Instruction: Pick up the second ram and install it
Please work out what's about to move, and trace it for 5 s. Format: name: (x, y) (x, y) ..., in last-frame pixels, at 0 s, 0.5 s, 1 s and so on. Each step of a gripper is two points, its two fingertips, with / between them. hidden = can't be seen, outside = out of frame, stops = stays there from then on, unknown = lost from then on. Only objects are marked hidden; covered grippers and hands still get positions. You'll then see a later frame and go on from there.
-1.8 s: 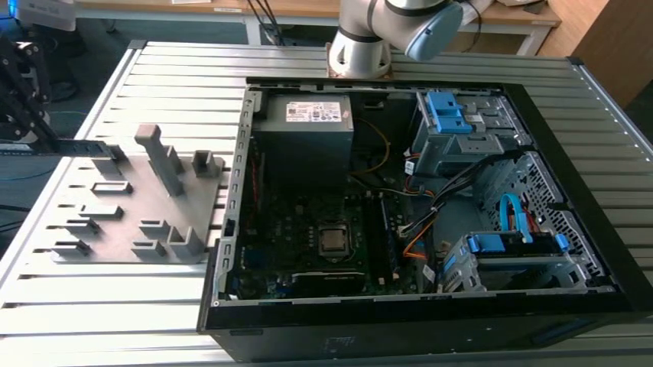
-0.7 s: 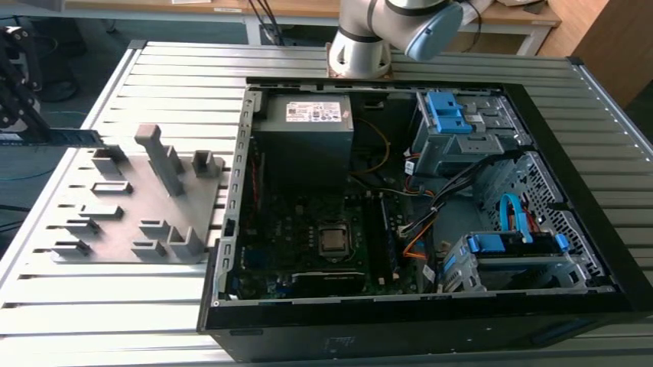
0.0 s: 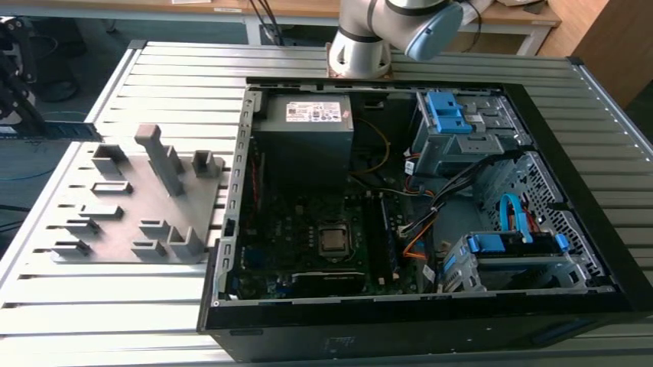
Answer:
blue RAM stick: (36, 131) (36, 123) (39, 119) (46, 119) (53, 118) (60, 117) (74, 117) (92, 117) (110, 117) (128, 117) (142, 118)
gripper: (38, 130)/(37, 132) (41, 122)/(39, 125) (41, 117)/(39, 120) (40, 116)/(38, 119) (42, 116)/(40, 119) (61, 116)/(60, 119) (82, 117)/(81, 119) (101, 117)/(99, 120) (118, 118)/(117, 120) (133, 118)/(132, 121) (147, 118)/(146, 121)

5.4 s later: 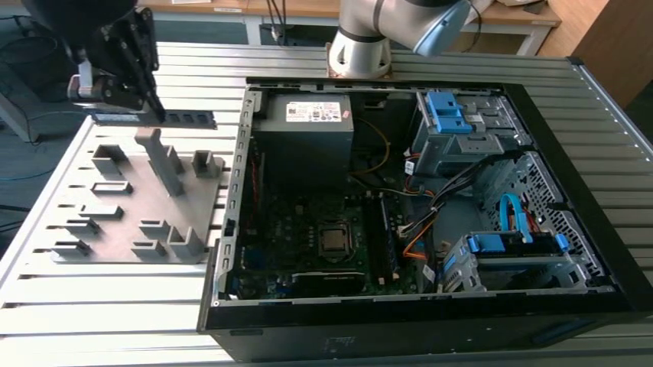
blue RAM stick: (152, 118) (165, 118) (178, 118) (193, 118) (208, 119) (225, 119) (240, 119) (252, 119) (265, 119) (278, 120) (292, 120)
gripper: (157, 118)/(156, 121) (170, 119)/(169, 121) (184, 119)/(183, 121) (199, 119)/(198, 122) (214, 119)/(214, 122) (230, 120)/(229, 122) (243, 120)/(242, 122) (256, 120)/(256, 123) (269, 120)/(269, 123) (282, 121)/(281, 123) (294, 121)/(294, 123)

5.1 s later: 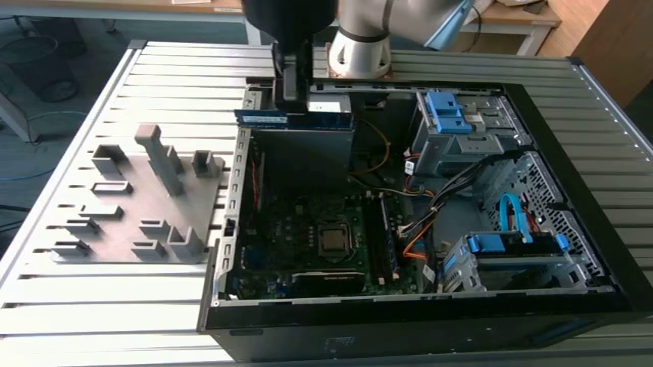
blue RAM stick: (295, 120) (308, 120) (322, 120) (336, 121) (351, 121) (365, 121) (372, 121) (379, 121) (384, 122) (382, 126) (380, 130)
gripper: (297, 121)/(297, 123) (310, 121)/(310, 124) (325, 122)/(325, 124) (342, 122)/(342, 124) (355, 122)/(355, 125) (368, 122)/(369, 125) (382, 123)/(382, 125) (386, 123)/(386, 125) (385, 123)/(386, 126) (383, 127)/(383, 129) (381, 132)/(381, 135)

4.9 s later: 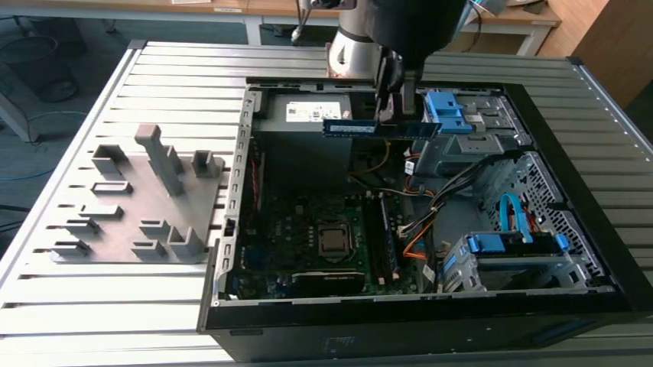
blue RAM stick: (381, 129) (379, 135) (377, 139) (376, 143) (375, 147) (374, 150) (374, 152) (373, 154) (373, 157) stops
gripper: (381, 131)/(382, 133) (380, 137)/(380, 139) (379, 141)/(379, 143) (378, 144)/(379, 147) (378, 147)/(378, 149) (378, 150)/(378, 152) (377, 152)/(377, 155) (377, 155)/(377, 158) (376, 158)/(376, 160) stops

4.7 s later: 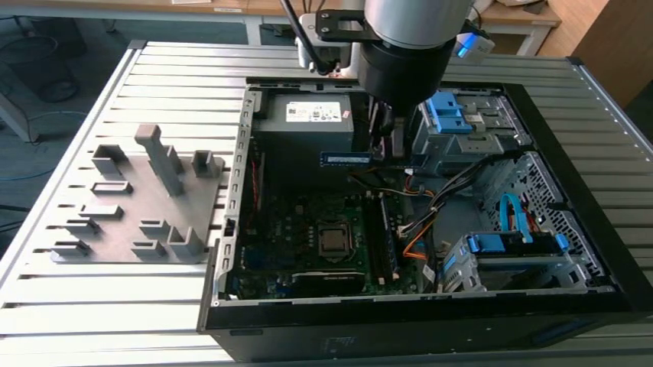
blue RAM stick: (372, 161) (372, 162) (372, 164) (372, 165) (371, 167) (369, 171) (368, 174) (367, 177) (368, 181) (370, 186) (371, 187)
gripper: (376, 160)/(376, 163) (375, 162)/(376, 164) (375, 163)/(375, 165) (375, 165)/(375, 167) (374, 167)/(375, 169) (374, 169)/(374, 171) (374, 171)/(374, 173) (371, 175)/(371, 178) (370, 183)/(370, 185) (373, 186)/(373, 188) (374, 187)/(374, 189)

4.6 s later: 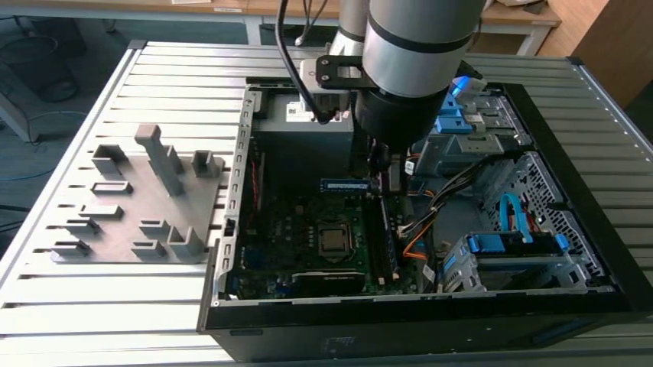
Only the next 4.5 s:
blue RAM stick: (370, 187) (371, 187) (371, 188) (371, 190) (371, 197) (371, 205) (370, 212) (370, 214) stops
gripper: (374, 186)/(374, 189) (374, 187)/(374, 189) (374, 187)/(374, 189) (375, 188)/(375, 191) (374, 197)/(375, 200) (375, 207)/(375, 210) (374, 211)/(374, 213) (375, 214)/(375, 217) stops

